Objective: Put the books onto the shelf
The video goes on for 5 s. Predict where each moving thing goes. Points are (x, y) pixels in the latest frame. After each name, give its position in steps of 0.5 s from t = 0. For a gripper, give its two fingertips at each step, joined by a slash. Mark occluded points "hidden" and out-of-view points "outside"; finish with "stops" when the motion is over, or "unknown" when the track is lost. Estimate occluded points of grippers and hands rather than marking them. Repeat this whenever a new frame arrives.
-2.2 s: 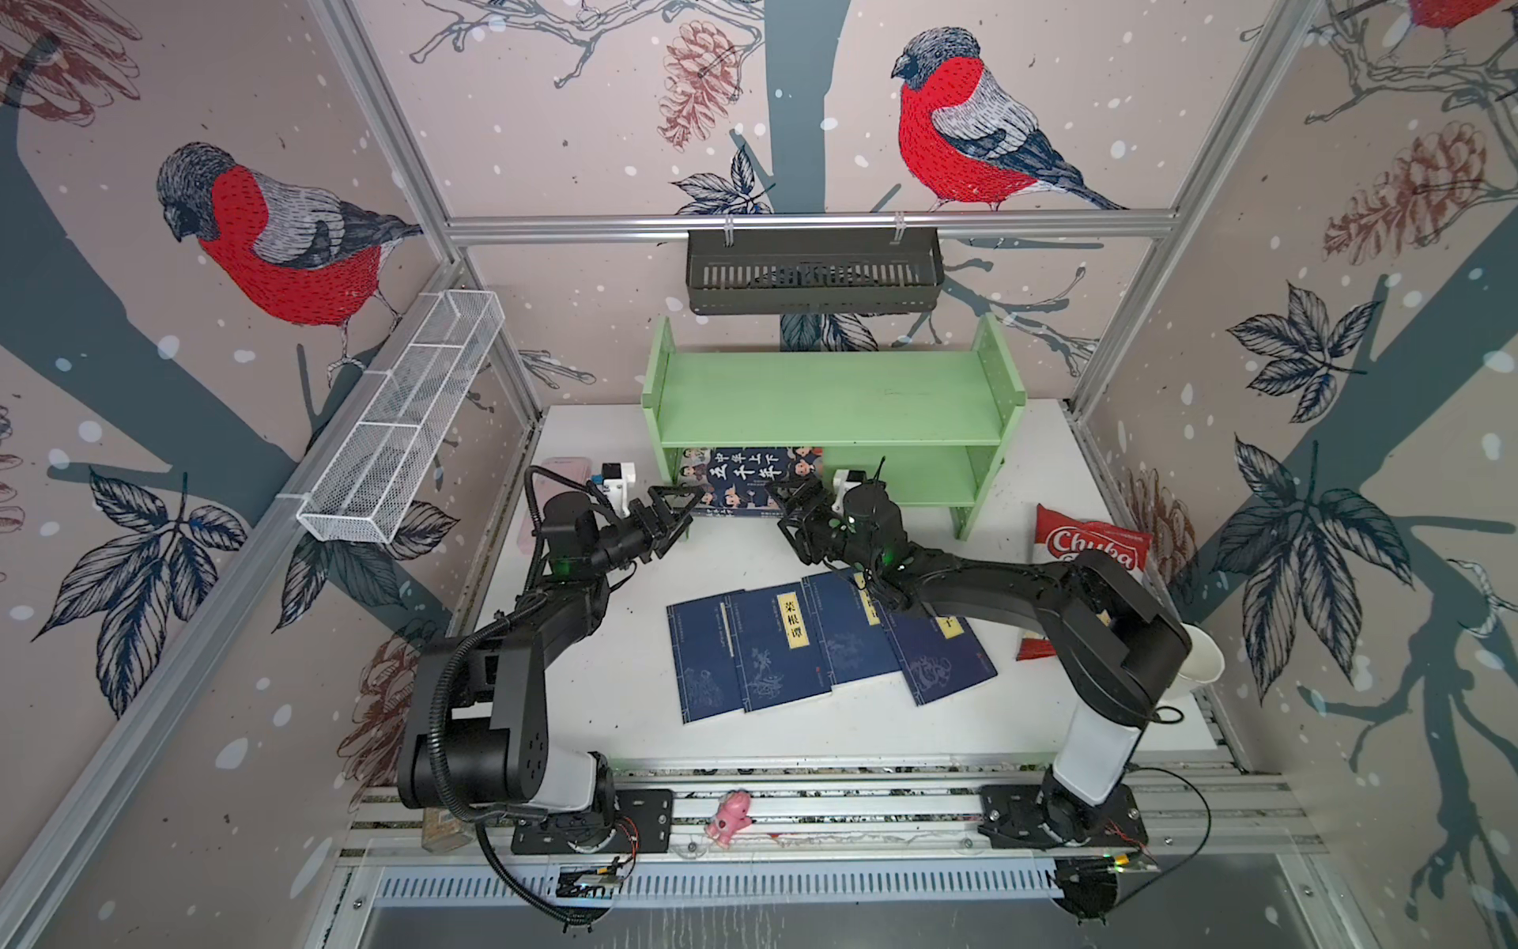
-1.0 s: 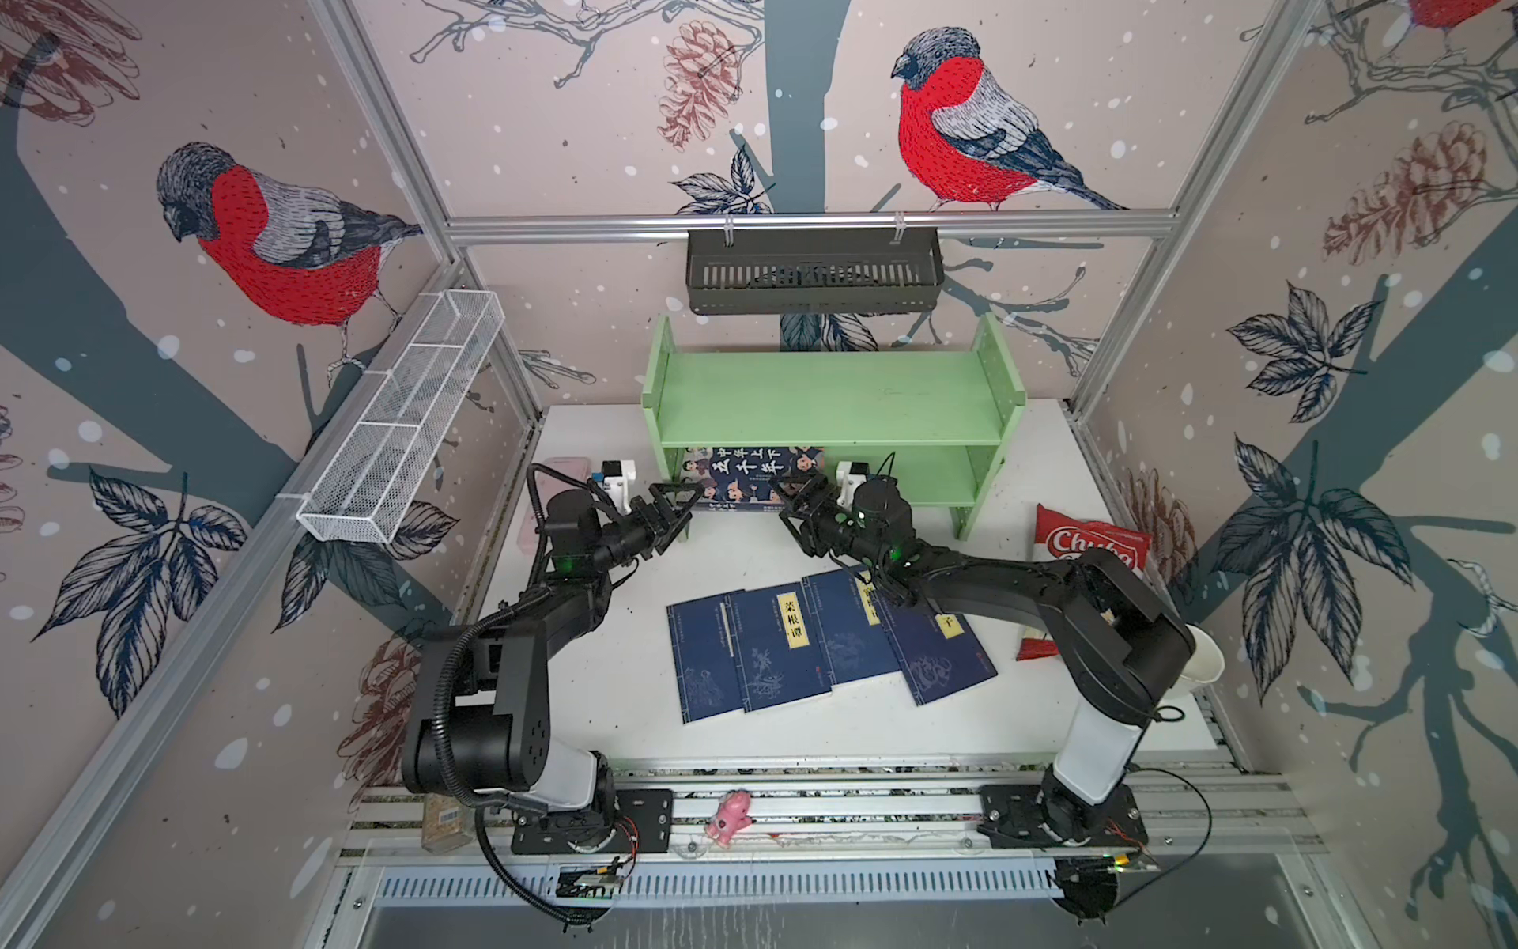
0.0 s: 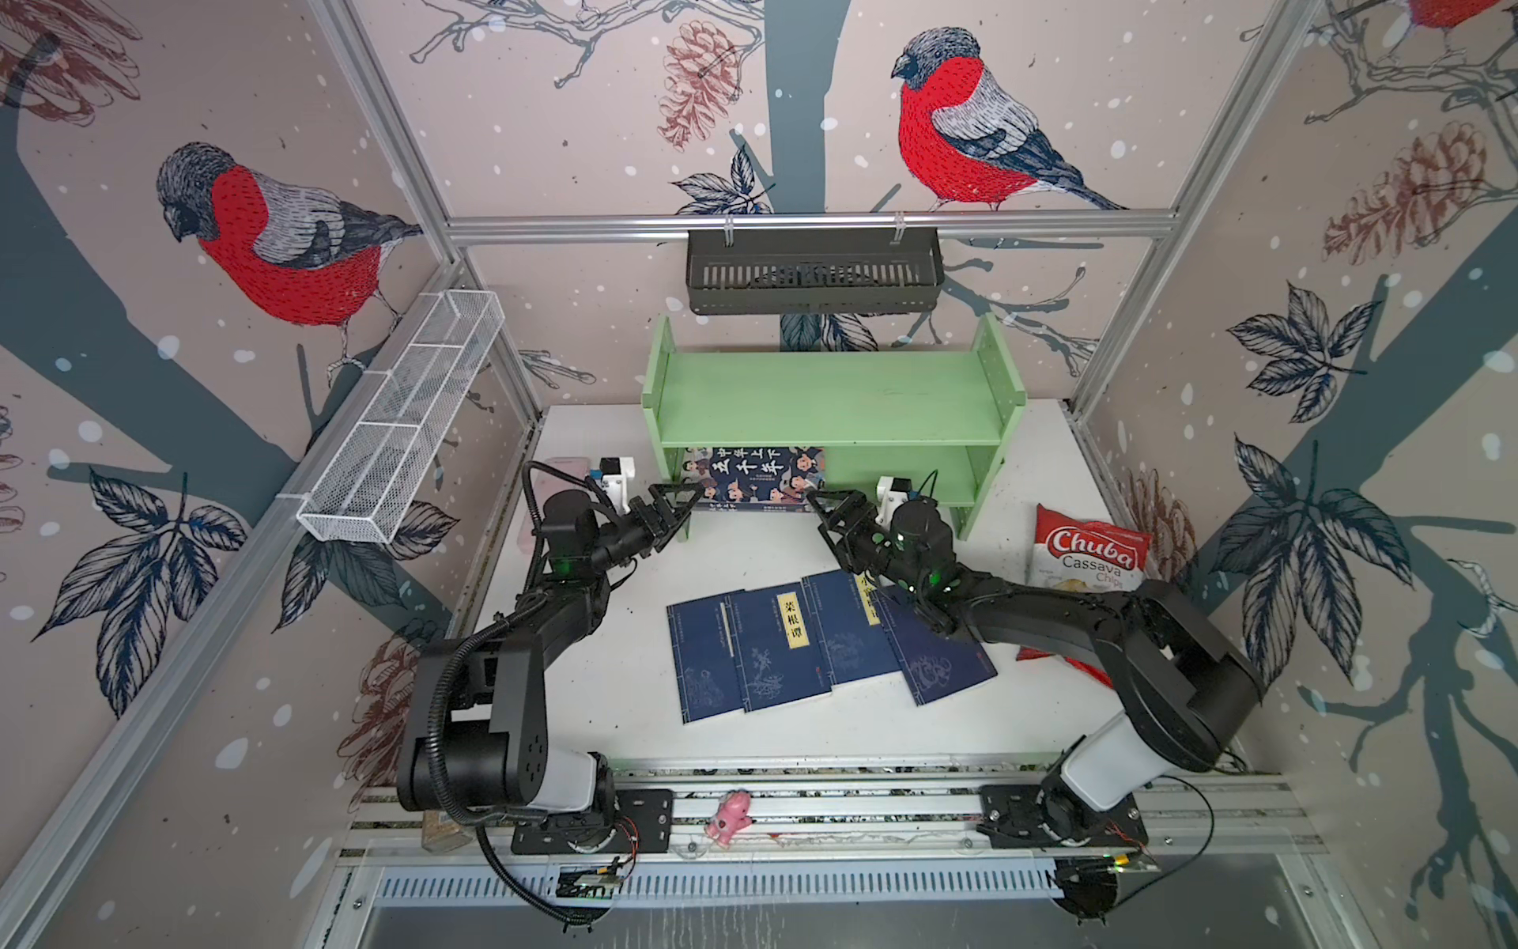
robot's left gripper: (690, 509)/(702, 488) (690, 511)/(704, 489) (690, 507)/(703, 486) (692, 521)/(707, 504) (691, 528)/(704, 510) (687, 526)/(701, 509) (688, 526)/(701, 509) (687, 528)/(702, 512) (687, 530)/(702, 513) (687, 532)/(703, 515) (699, 594)/(726, 569)
robot's right gripper: (812, 492)/(820, 519) (813, 479)/(818, 506) (821, 479)/(826, 506) (837, 470)/(844, 497) (821, 459)/(829, 485) (810, 454)/(820, 479) (820, 460)/(831, 486) (809, 485)/(822, 508) (795, 482)/(809, 504) (795, 495)/(810, 518) (795, 584)/(822, 597)

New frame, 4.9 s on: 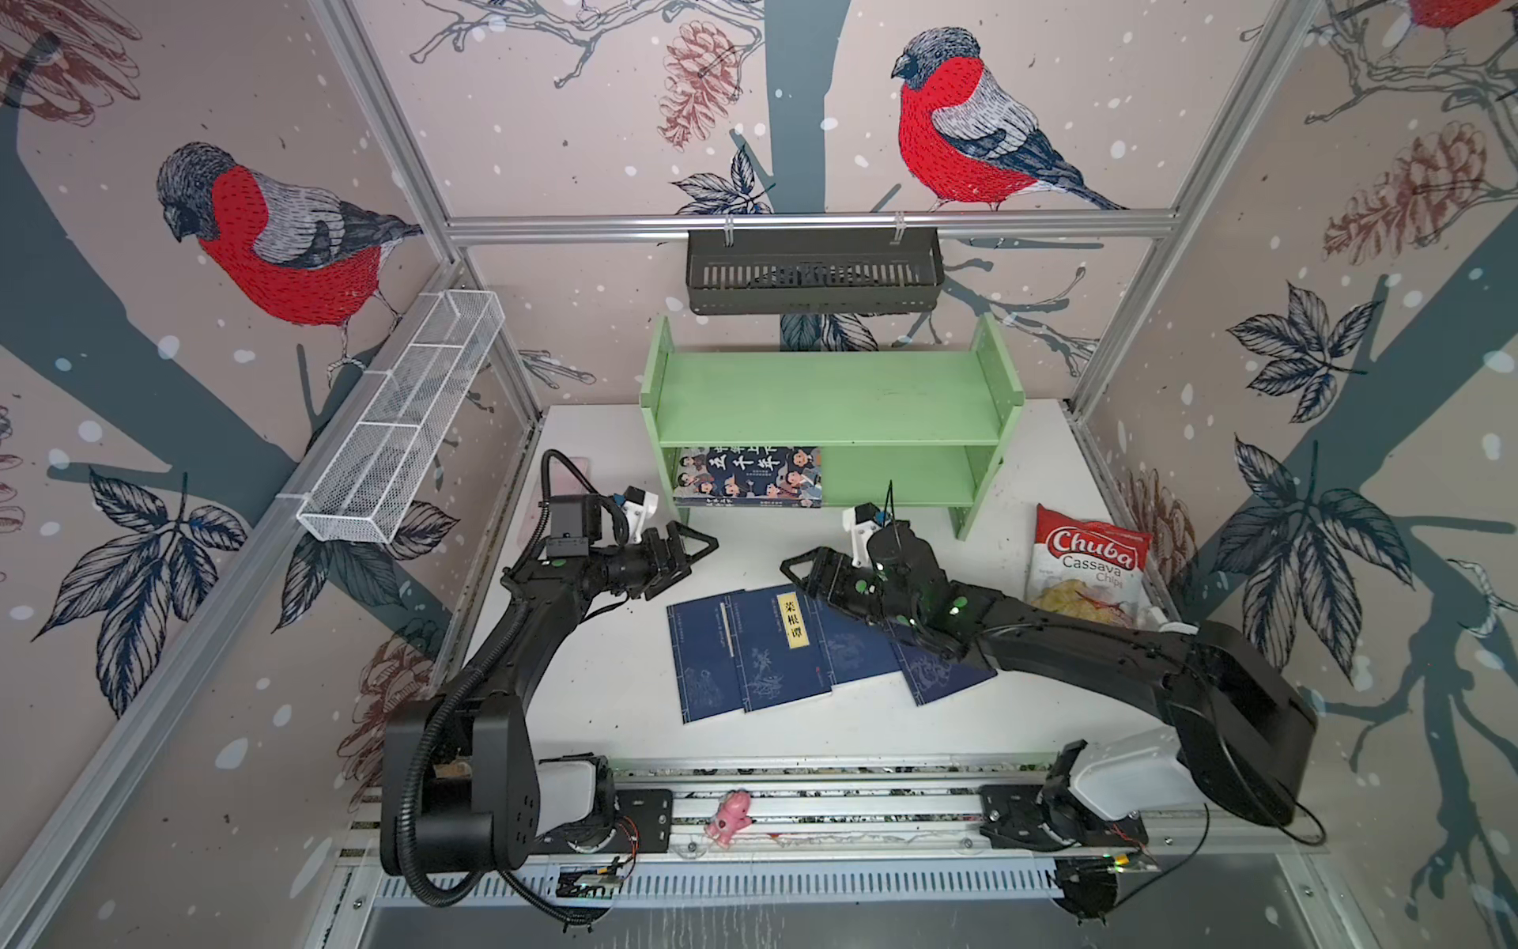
blue book with yellow label: (778, 645) (778, 645) (774, 644) (768, 640) (766, 625) (773, 591) (742, 448) (731, 413) (734, 423) (737, 435) (748, 458)
robot's left gripper: (692, 568)/(717, 544) (713, 653)/(748, 632) (732, 654)/(765, 636) (740, 646)/(759, 637) (743, 628)/(746, 627) (750, 594)/(753, 595) (719, 463)/(722, 464) (710, 431)/(710, 429) (716, 446)/(716, 444) (723, 465)/(723, 454) (719, 486)/(718, 479)
robot's right gripper: (784, 561)/(808, 574) (804, 617)/(834, 627) (782, 631)/(808, 638) (775, 638)/(800, 644) (783, 615)/(808, 622) (818, 599)/(838, 602) (854, 576)/(864, 576) (782, 529)/(792, 526) (756, 489)/(761, 488) (764, 481)/(764, 481) (785, 510)/(785, 510)

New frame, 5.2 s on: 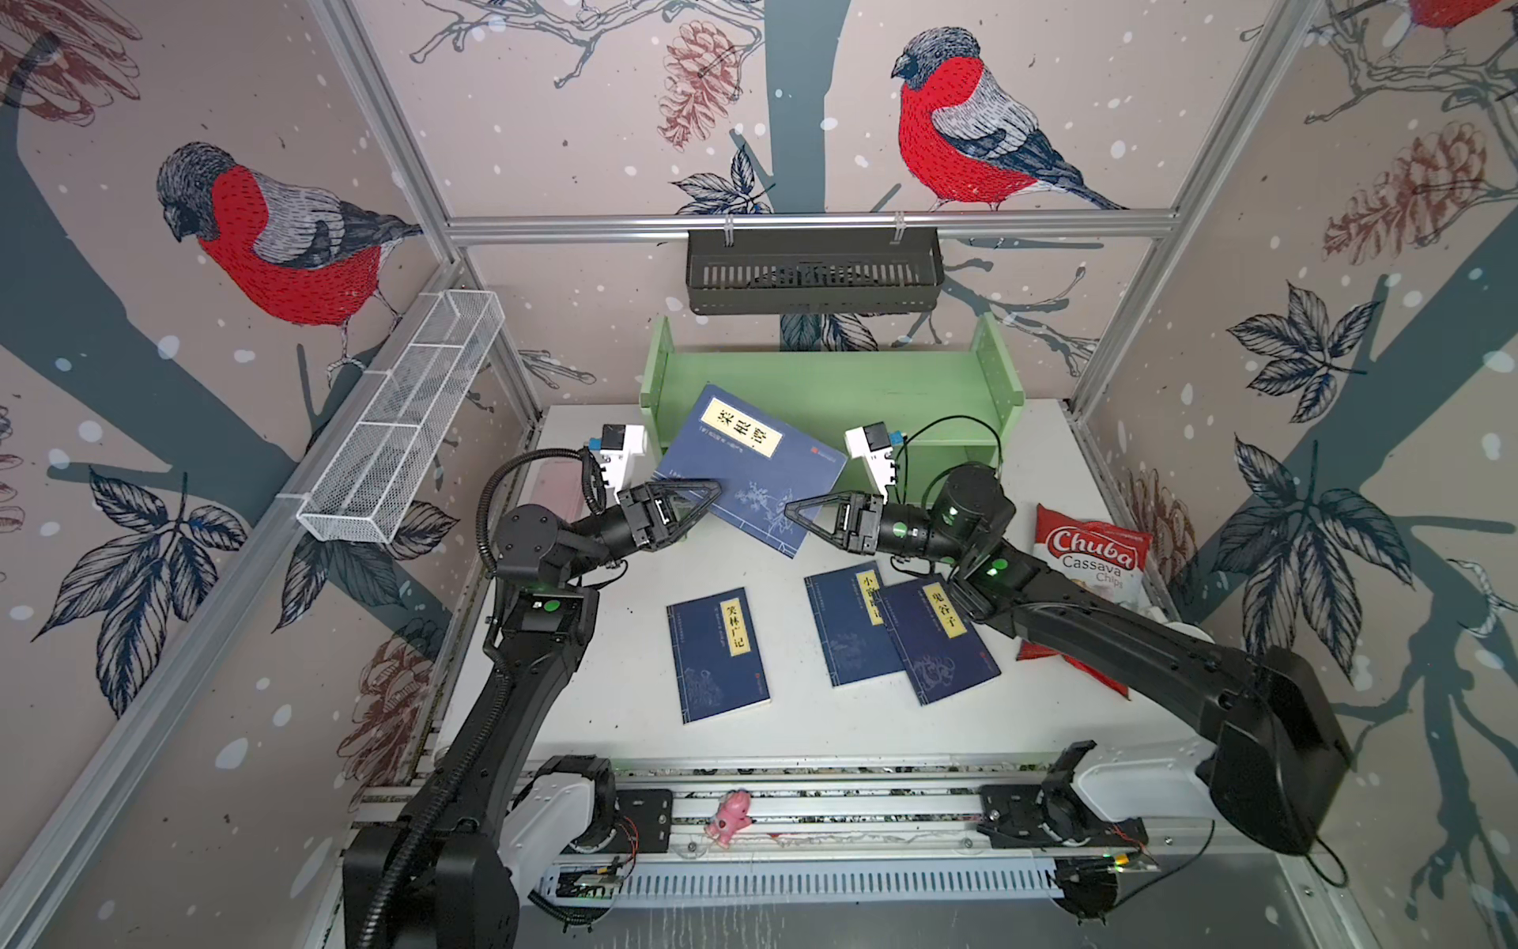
blue book with yellow label: (752, 467) (753, 471) (772, 496) (773, 498) (770, 466) (768, 432) (759, 406) (740, 389) stops
robot's left gripper: (719, 490)/(718, 486) (720, 489)/(717, 484) (719, 491)/(713, 484) (717, 487)/(716, 486) (707, 468)/(705, 466) (669, 441)/(677, 427) (660, 429)/(677, 421) (665, 402)/(671, 396) stops
robot's right gripper: (789, 518)/(789, 517) (795, 515)/(795, 514) (828, 540)/(827, 539) (826, 545)/(822, 537) (812, 520)/(812, 520) (825, 467)/(825, 467) (804, 437)/(805, 437) (773, 412)/(774, 413) stops

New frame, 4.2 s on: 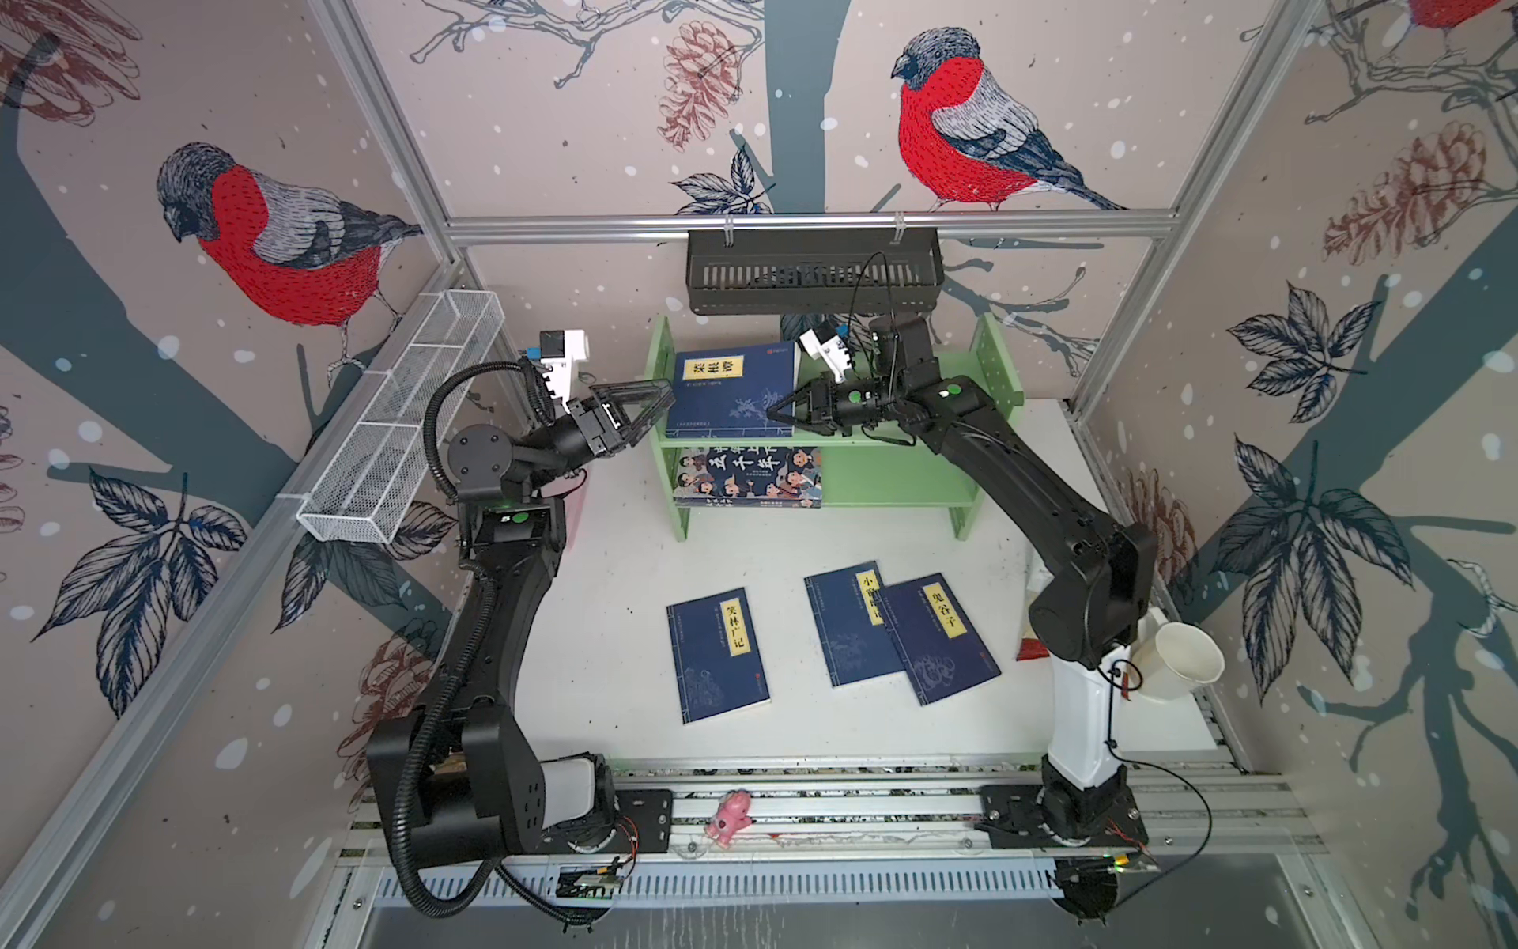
robot's right gripper: (770, 414)/(771, 415) (770, 415)/(772, 416) (774, 413)/(780, 418) (773, 406)/(787, 414) (783, 398)/(806, 405) (789, 387)/(817, 392) (774, 383)/(799, 387) (766, 387)/(789, 390) (764, 384)/(787, 388) (762, 384)/(784, 388) (781, 366)/(810, 372)

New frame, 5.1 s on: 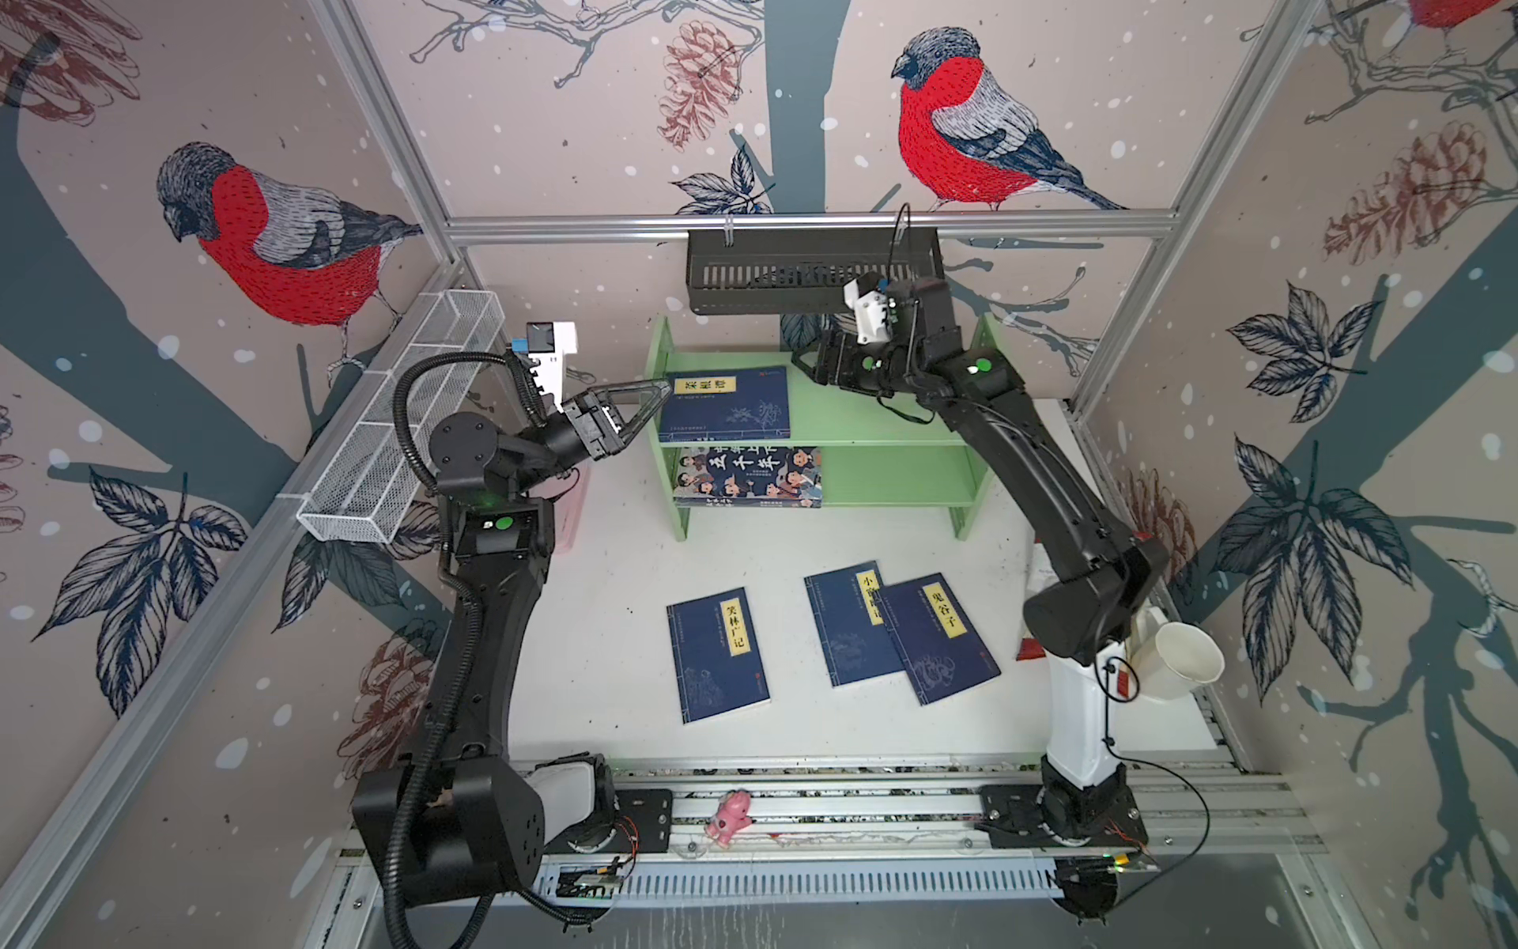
robot's left gripper: (662, 385)/(668, 384) (632, 497)/(668, 475) (638, 621)/(676, 585) (652, 639)/(696, 614) (679, 632)/(717, 611) (683, 633)/(720, 613) (693, 636)/(722, 622) (679, 637)/(712, 621) (698, 642)/(728, 628) (704, 644)/(726, 632) (716, 633)/(718, 632)
robot's right gripper: (791, 357)/(821, 363) (792, 515)/(829, 503) (790, 653)/(825, 643) (743, 646)/(775, 643) (751, 644)/(781, 644) (749, 638)/(776, 639) (750, 641)/(773, 644) (761, 641)/(784, 646) (746, 661)/(770, 665) (752, 655)/(773, 662) (756, 650)/(777, 657)

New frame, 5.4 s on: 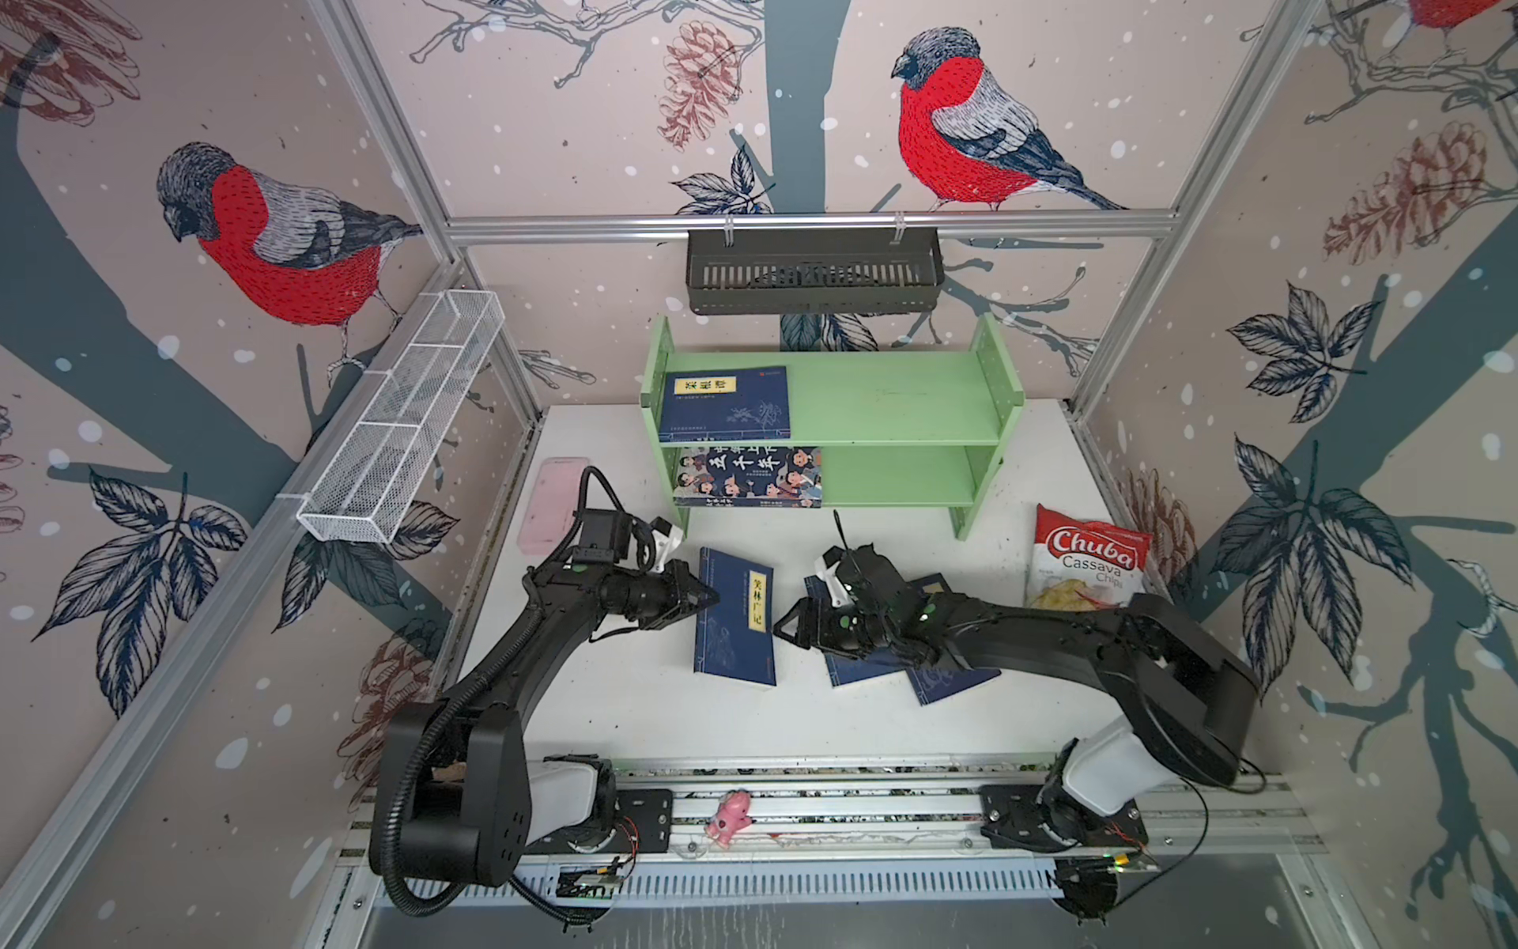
blue book with yellow label: (735, 617) (757, 548) (747, 431) (736, 414) (731, 406) (729, 414) (755, 438) (784, 491) (784, 522) (775, 519) (764, 486)
robot's left gripper: (715, 600)/(719, 597) (731, 531)/(734, 530) (703, 411)/(705, 411) (692, 406)/(693, 405) (693, 409)/(693, 406) (693, 421)/(693, 418) (693, 458)/(691, 445) (711, 493)/(704, 491) (733, 519)/(731, 522) (730, 504)/(730, 505) (719, 476)/(719, 475)
robot's right gripper: (773, 623)/(799, 632) (806, 575)/(828, 580) (790, 564)/(808, 560) (768, 510)/(780, 508) (762, 477)/(768, 474) (763, 462)/(764, 461) (797, 476)/(797, 476) (833, 524)/(833, 523) (839, 554)/(838, 552) (832, 548)/(829, 540) (823, 528)/(822, 526)

